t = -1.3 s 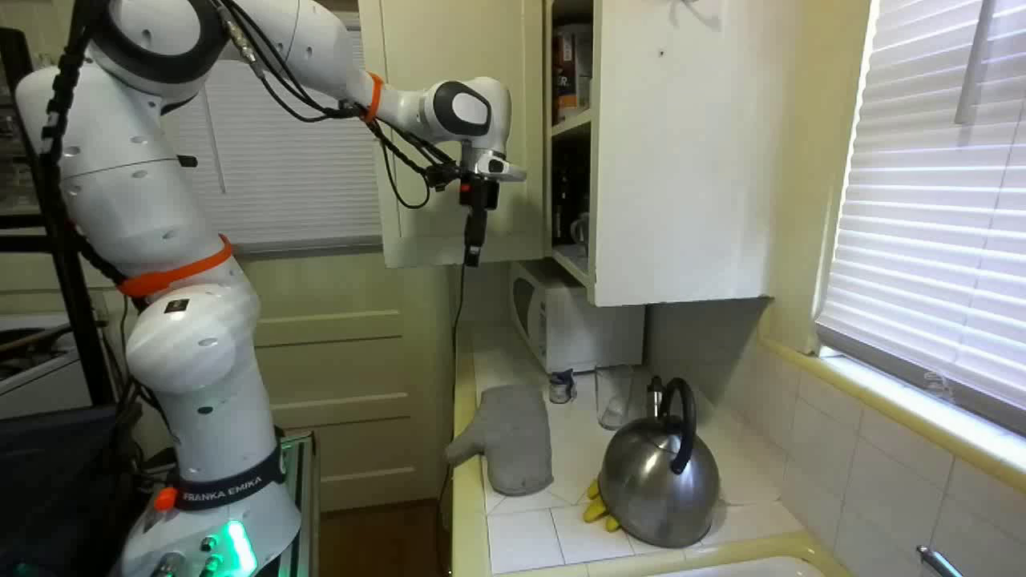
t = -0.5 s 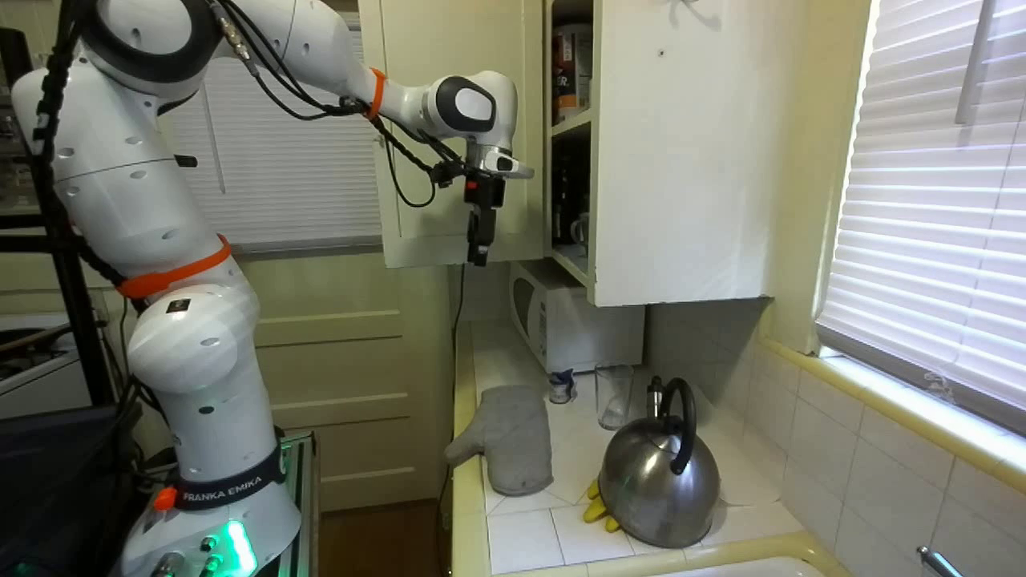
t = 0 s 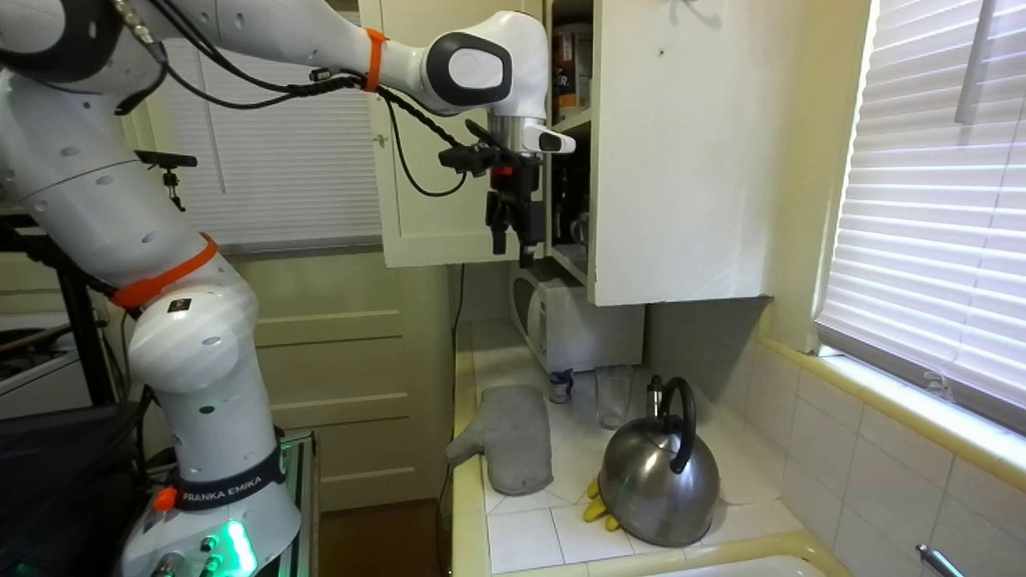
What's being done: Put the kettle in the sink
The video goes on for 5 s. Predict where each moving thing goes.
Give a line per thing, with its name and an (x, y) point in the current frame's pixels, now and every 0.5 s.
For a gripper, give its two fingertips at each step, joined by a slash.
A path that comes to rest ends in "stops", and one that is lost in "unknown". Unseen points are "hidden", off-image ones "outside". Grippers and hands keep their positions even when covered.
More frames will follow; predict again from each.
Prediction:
gripper: (527, 271)/(502, 258) (568, 347)/(528, 319) (598, 345)/(553, 322) (641, 354)/(587, 337) (683, 384)/(626, 365) (682, 376)/(625, 359) (703, 384)/(643, 372) (704, 404)/(650, 396) (695, 414)/(664, 410) (688, 412)/(674, 411) (688, 409)/(675, 408)

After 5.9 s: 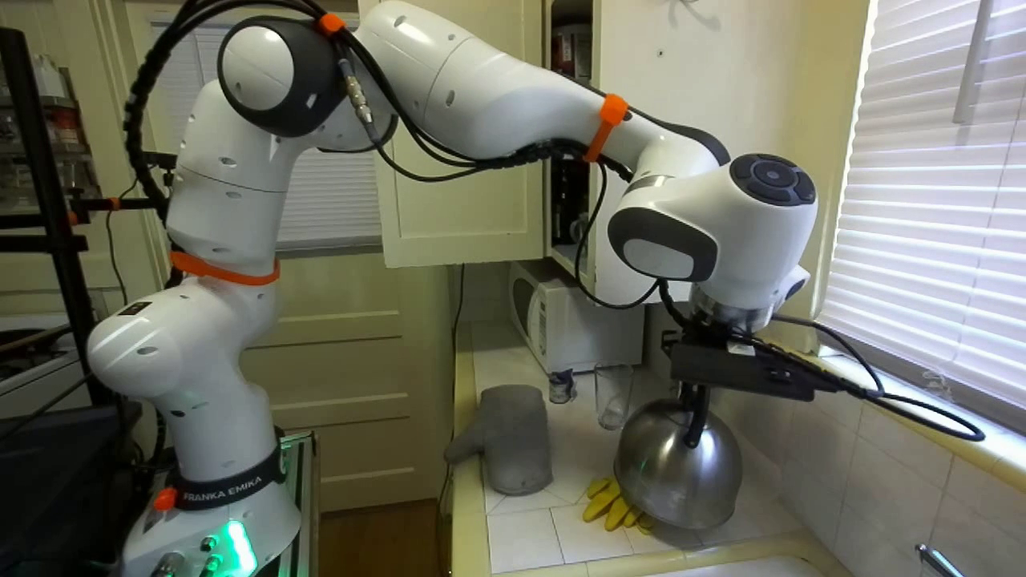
stainless steel kettle: (678, 455) (727, 491) (767, 529) (753, 569) hidden hidden hidden hidden hidden hidden hidden
gripper: (709, 385)/(694, 383) (756, 387)/(738, 384) (792, 440)/(770, 432) (778, 515)/(757, 502) outside outside outside outside outside outside outside

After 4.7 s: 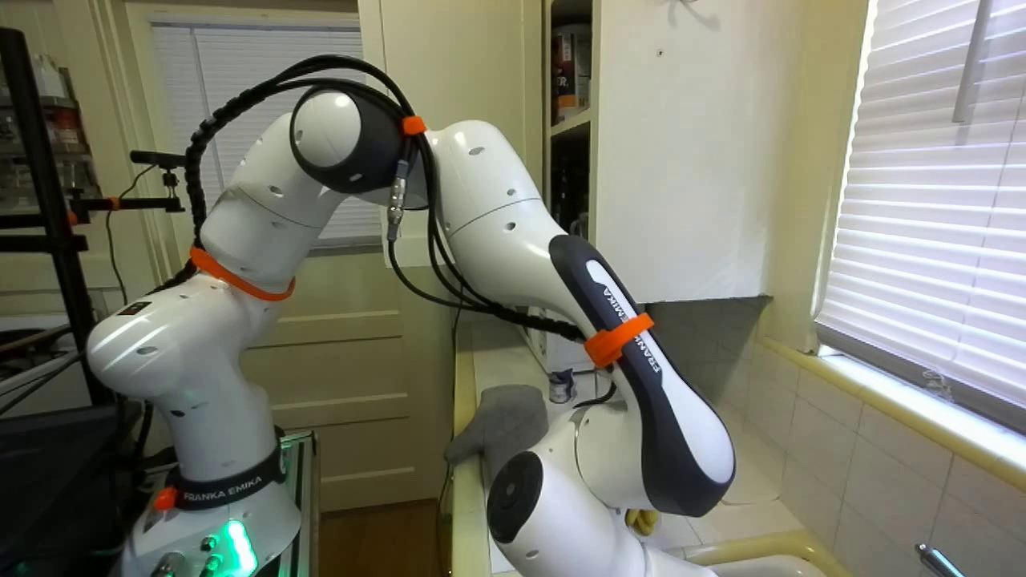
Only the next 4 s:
gripper: outside outside outside outside outside outside outside/(604, 571) (661, 566)/(633, 496) (657, 438)/(613, 387)

